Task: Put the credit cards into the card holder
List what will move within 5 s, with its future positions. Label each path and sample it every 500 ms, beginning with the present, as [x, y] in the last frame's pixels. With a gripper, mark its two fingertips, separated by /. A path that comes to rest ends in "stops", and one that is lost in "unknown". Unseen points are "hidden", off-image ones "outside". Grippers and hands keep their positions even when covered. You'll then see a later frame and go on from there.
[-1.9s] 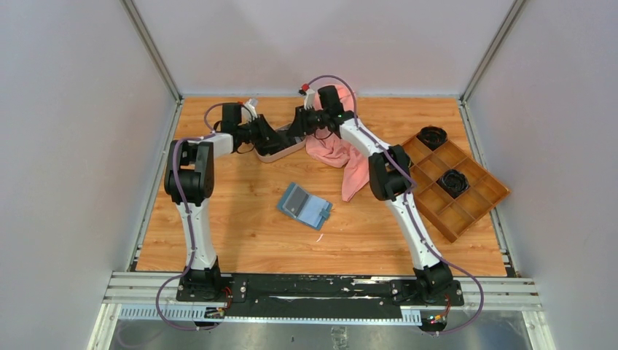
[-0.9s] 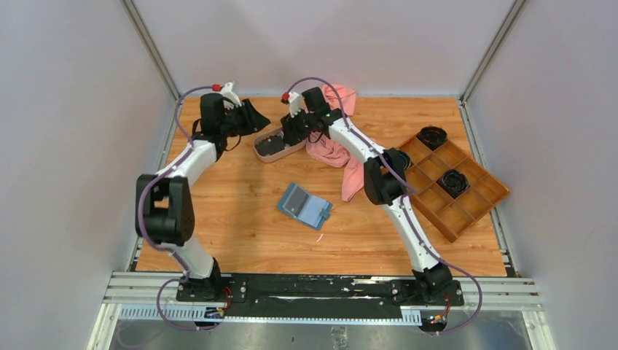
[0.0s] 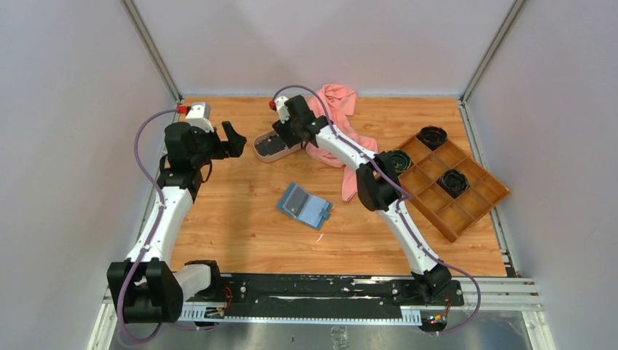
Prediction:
robot's left gripper: [220, 139]/[245, 138] [221, 139]/[246, 139] [223, 140]/[247, 139] [223, 140]/[248, 139] [225, 140]/[248, 140] [225, 141]/[249, 140] [226, 141]/[249, 140] [227, 141]/[250, 140] [235, 143]/[256, 141] [257, 144]/[276, 136] [274, 128]/[292, 119]
robot's right gripper: [285, 142]/[295, 133] [284, 143]/[290, 138] [284, 141]/[285, 140] [279, 145]/[287, 138] [281, 144]/[292, 134] [283, 142]/[292, 135] [285, 142]/[294, 135] [286, 138]/[288, 136] [278, 143]/[284, 137] [304, 121]/[308, 115] [358, 151]/[363, 144]

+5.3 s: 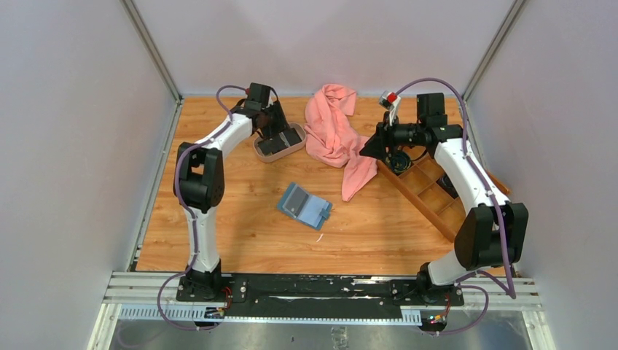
black credit card: [291, 136] [291, 136] [291, 136] [291, 136] [291, 136] [285, 137] [280, 137] [278, 134] [288, 133] [314, 160] [320, 166]
robot's left gripper: [279, 135]/[290, 129] [281, 142]/[291, 137] [284, 140]/[292, 135] [287, 138]/[290, 137] [289, 137]/[290, 136] [283, 136]/[283, 136] [275, 135]/[275, 135] [272, 131]/[272, 131] [286, 133]/[286, 133] [307, 160]/[307, 160] [313, 165]/[313, 165]
robot's right gripper: [360, 152]/[365, 145] [358, 153]/[362, 147] [358, 153]/[362, 147] [358, 153]/[362, 147] [358, 154]/[361, 148] [357, 156]/[360, 151] [344, 158]/[346, 153] [329, 150]/[331, 144] [328, 156]/[330, 148] [332, 167]/[333, 156] [330, 159]/[331, 152]

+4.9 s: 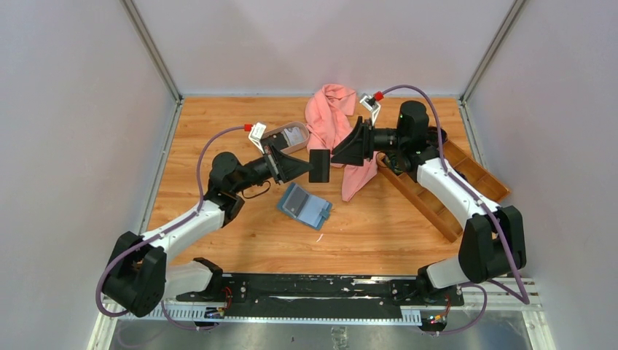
black credit card: [320, 165] [323, 170] [324, 175] [330, 184] [333, 192] [331, 194] [331, 197] [329, 204] [324, 211] stops
robot's left gripper: [313, 165]/[313, 165] [316, 169]/[316, 169] [310, 169]/[312, 171] [279, 170]/[290, 178] [269, 197]/[288, 197] [283, 204]/[290, 204] [295, 210]/[295, 210] [296, 211]/[296, 211] [298, 215]/[299, 215] [296, 215]/[303, 211] [292, 208]/[298, 206]
robot's right gripper: [331, 159]/[331, 152] [329, 158]/[329, 154] [328, 163]/[328, 163] [341, 187]/[341, 187] [339, 182]/[339, 182] [337, 183]/[337, 183] [338, 188]/[338, 188] [333, 195]/[333, 195] [329, 202]/[329, 202] [328, 198]/[328, 198] [327, 195]/[327, 195]

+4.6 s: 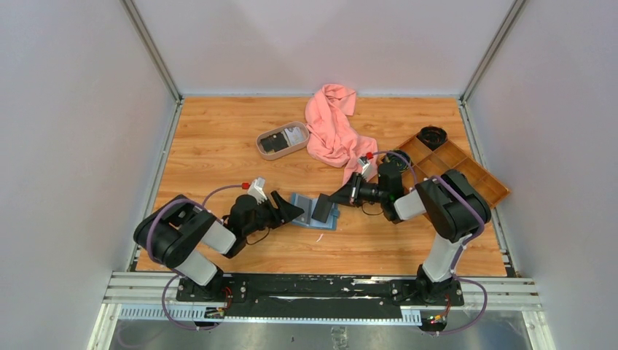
robot's left gripper: [294, 214]/[303, 209] [295, 209]/[298, 208] [298, 211]/[298, 211] [299, 212]/[300, 212] [301, 213]/[302, 212] [301, 212]/[302, 211] [302, 211]/[303, 211] [304, 209]/[305, 208] stops

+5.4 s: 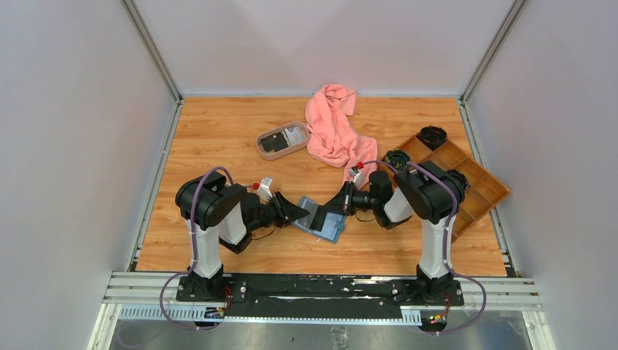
black credit card: [318, 218] [315, 217] [313, 216] [312, 214] [311, 213] [310, 213] [309, 213] [308, 213] [305, 213] [300, 213] [297, 213]
blue card holder: [320, 219] [316, 219] [315, 218] [315, 216] [315, 215] [314, 214] [313, 214] [313, 214] stops
robot's right gripper: [321, 208]/[321, 208] [316, 206]/[316, 206] [313, 205]/[313, 205] [310, 202]/[311, 204] [311, 196]/[316, 194] [320, 206]/[322, 204] [316, 209]/[320, 210] [311, 208]/[315, 211] [308, 209]/[311, 212] [304, 207]/[307, 210] [315, 195]/[319, 193]

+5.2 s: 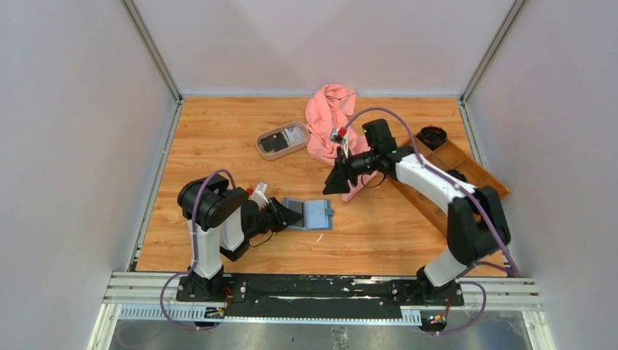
robot's left gripper: [302, 216]/[304, 215] [293, 217]/[299, 214] [277, 210]/[285, 208] [247, 190]/[272, 189] [254, 171]/[279, 173] [265, 121]/[287, 115] [280, 125]/[291, 120] [284, 134]/[292, 130] stops
robot's right gripper: [323, 192]/[325, 184] [346, 203]/[348, 183] [352, 205]/[354, 183] [354, 204]/[357, 181] [359, 202]/[363, 180] [369, 191]/[377, 169] [368, 190]/[378, 172] stops

